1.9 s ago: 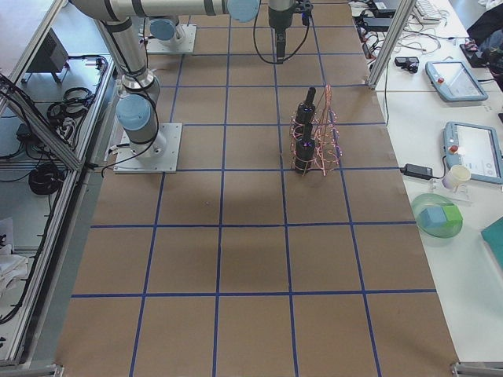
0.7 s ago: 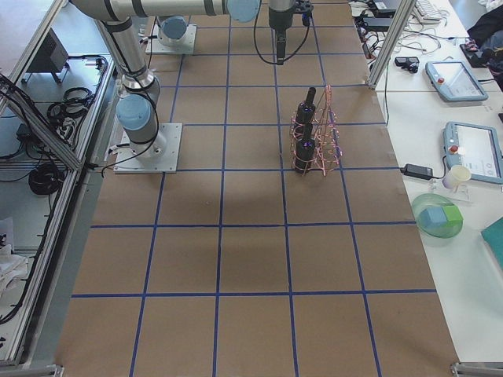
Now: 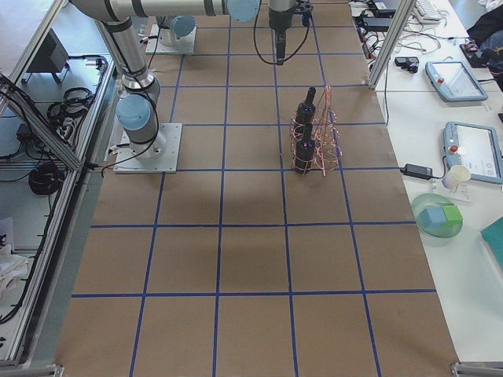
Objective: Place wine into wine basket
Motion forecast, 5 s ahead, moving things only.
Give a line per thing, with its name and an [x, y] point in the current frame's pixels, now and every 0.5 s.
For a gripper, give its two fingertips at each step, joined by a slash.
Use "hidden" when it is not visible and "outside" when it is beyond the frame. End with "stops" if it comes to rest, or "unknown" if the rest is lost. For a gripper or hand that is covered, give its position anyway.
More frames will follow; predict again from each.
robot's left gripper: outside outside outside outside outside outside outside outside outside outside/[281, 1] [264, 1]/[267, 4]

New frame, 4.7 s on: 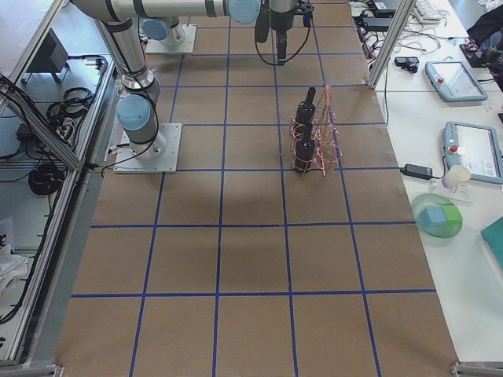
dark wine bottle: [263, 24] [259, 27] [255, 31] [251, 33] [251, 36] [250, 38] [249, 39] [249, 39] [249, 39] [244, 40] [242, 40]
robot's left gripper: outside/[273, 2] [261, 2]/[265, 6] [256, 7]/[260, 10] [255, 10]/[260, 12] [256, 12]/[260, 15] [256, 16]/[260, 20] [255, 18]/[259, 21] [254, 17]/[259, 21] [254, 17]/[258, 21] [253, 16]/[259, 21] [252, 14]/[261, 21]

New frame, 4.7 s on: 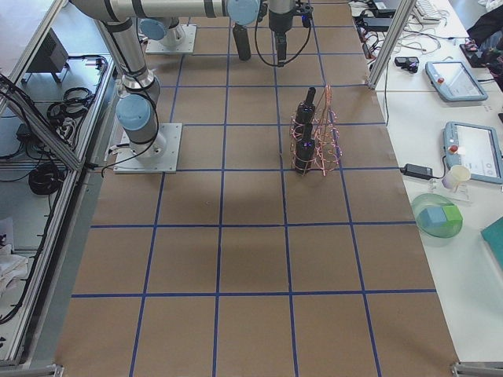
robot's left gripper: [252, 15]/[261, 22] [253, 11]/[263, 20] outside/[269, 9] outside outside outside outside outside stops
robot's right gripper: [279, 51]/[280, 66] [279, 51]/[281, 66] [279, 51]/[281, 66] [280, 52]/[282, 67] [276, 38]/[278, 53] [264, 21]/[266, 34] [259, 24]/[262, 37] [254, 15]/[258, 28] [246, 11]/[248, 23] stops

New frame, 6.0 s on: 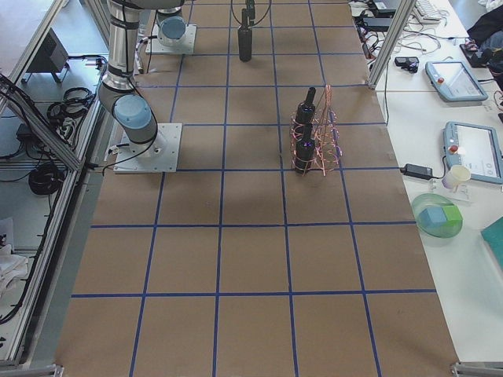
dark wine bottle: [245, 39] [245, 39] [245, 39] [245, 39] [245, 39] [245, 39] [247, 40] [249, 41] [256, 48] [265, 58] [273, 69]
robot's right gripper: [250, 17]/[252, 25] [250, 18]/[251, 26] [248, 19]/[249, 26] [246, 20]/[247, 27] [246, 22]/[247, 26] [245, 21]/[246, 25] [245, 21]/[246, 25] [250, 23]/[252, 27] [262, 31]/[264, 35] [272, 39]/[275, 43] [275, 48]/[279, 53]

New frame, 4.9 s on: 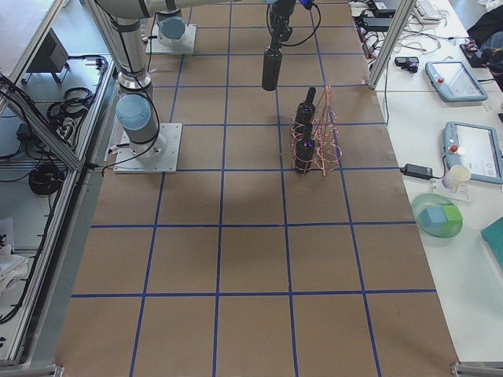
dark wine bottle: [272, 65] [277, 80] [283, 93] [293, 101] [302, 108] [305, 111] [308, 115] [308, 118] [309, 122] [309, 124] [307, 127]
robot's right gripper: [275, 45]/[278, 50] [279, 56]/[283, 61] [283, 71]/[288, 77] [294, 79]/[299, 84] [304, 85]/[310, 91] [310, 90]/[315, 96] [309, 93]/[315, 99] [311, 96]/[316, 102] [312, 100]/[317, 106] [312, 104]/[317, 110] [309, 108]/[314, 113]

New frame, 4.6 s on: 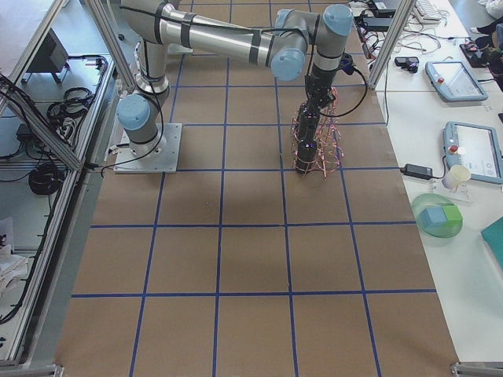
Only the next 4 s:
robot's right gripper: [312, 105]/[317, 111] [309, 108]/[314, 114] [307, 109]/[311, 115] [305, 110]/[310, 116] [299, 97]/[312, 113] [290, 74]/[301, 90] [283, 59]/[286, 75] [273, 49]/[276, 64] [270, 46]/[273, 62]

